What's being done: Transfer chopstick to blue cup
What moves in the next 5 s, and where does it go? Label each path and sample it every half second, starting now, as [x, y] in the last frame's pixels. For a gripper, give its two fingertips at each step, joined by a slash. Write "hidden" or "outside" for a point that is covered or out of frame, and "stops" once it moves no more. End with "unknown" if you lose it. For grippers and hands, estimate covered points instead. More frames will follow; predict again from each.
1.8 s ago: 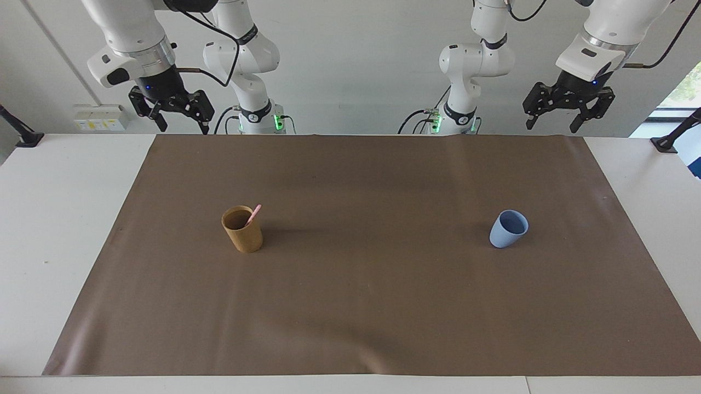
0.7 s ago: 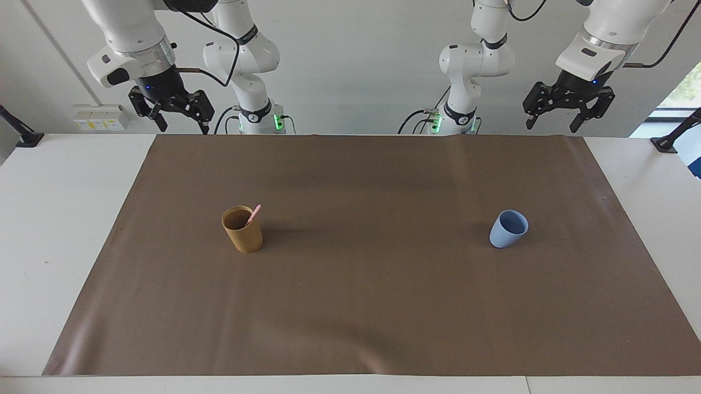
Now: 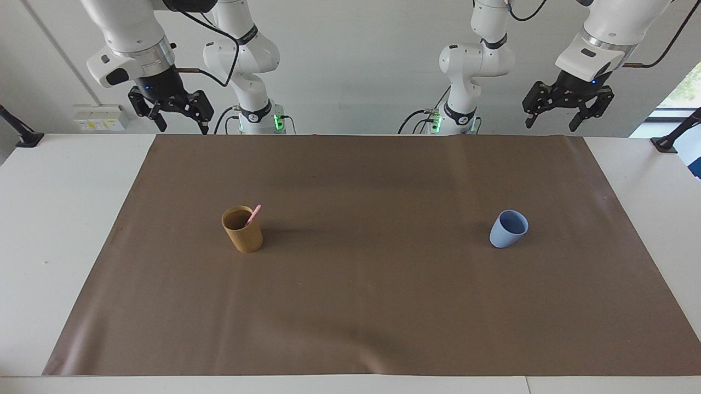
robot's left gripper: [530, 125]/[571, 128] [530, 125]/[571, 128] [531, 125]/[571, 128] [535, 125]/[576, 127] [534, 125]/[575, 127] [548, 125]/[588, 127] [556, 135]/[596, 137] [527, 184]/[563, 187] [519, 218]/[554, 222] [517, 231]/[550, 234] [520, 234]/[530, 233]

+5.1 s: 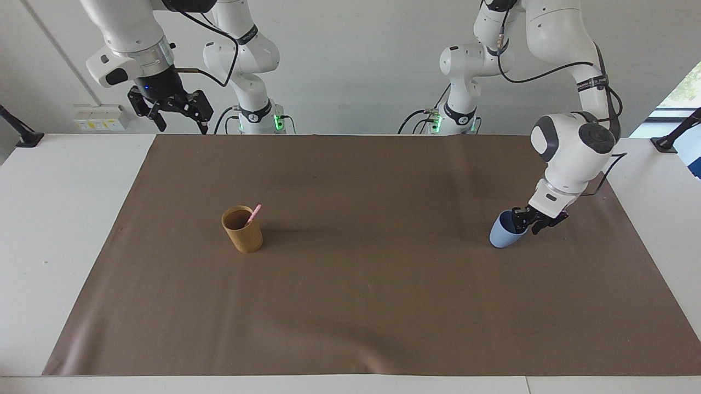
blue cup: [508, 229] [507, 229] [471, 223] [375, 208] [370, 209] stops
robot's left gripper: [520, 233]/[527, 233] [506, 226]/[508, 226] [426, 215]/[427, 214] [384, 207]/[386, 207] [367, 211]/[385, 210] [385, 199]/[415, 198] [465, 168]/[499, 171] [525, 138]/[564, 143] stops
robot's right gripper: [165, 129]/[204, 132] [165, 129]/[204, 132] [166, 128]/[204, 131] [166, 128]/[204, 131] [166, 128]/[204, 131] [169, 129]/[207, 130] [185, 154]/[224, 140] [211, 184]/[243, 160] [221, 202]/[249, 178] [238, 229]/[263, 203] [246, 232]/[269, 208]

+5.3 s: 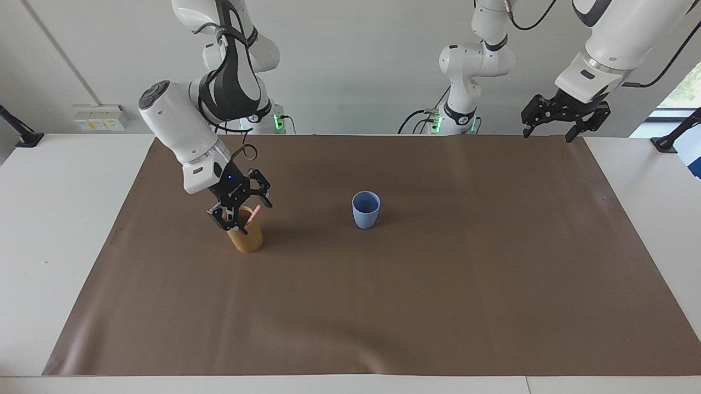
pink chopstick: [252, 218] [249, 221] [244, 221] [237, 210] [246, 192] [275, 177] [309, 171] [346, 184] [365, 197] [369, 205] [370, 211]
robot's right gripper: [253, 230]/[266, 215] [259, 225]/[263, 220] [258, 222]/[260, 220] [247, 206]/[249, 203] [244, 181]/[247, 179] [279, 168]/[281, 166] [357, 163]/[360, 160] [380, 180]/[383, 178] [377, 194]/[380, 192] [388, 196]/[391, 192] [372, 204]/[393, 185]

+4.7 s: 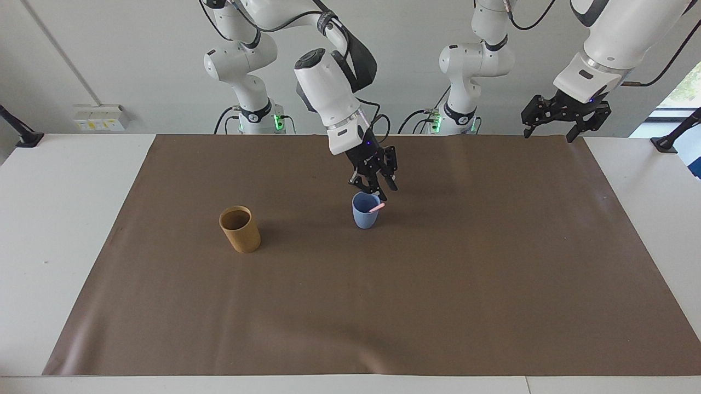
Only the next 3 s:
robot's right gripper: [383, 200]/[393, 190] [352, 207]/[380, 185] [268, 201]/[305, 184] [219, 171]/[262, 166] [157, 142]/[199, 143] [154, 136]/[193, 139] [164, 131]/[203, 133]

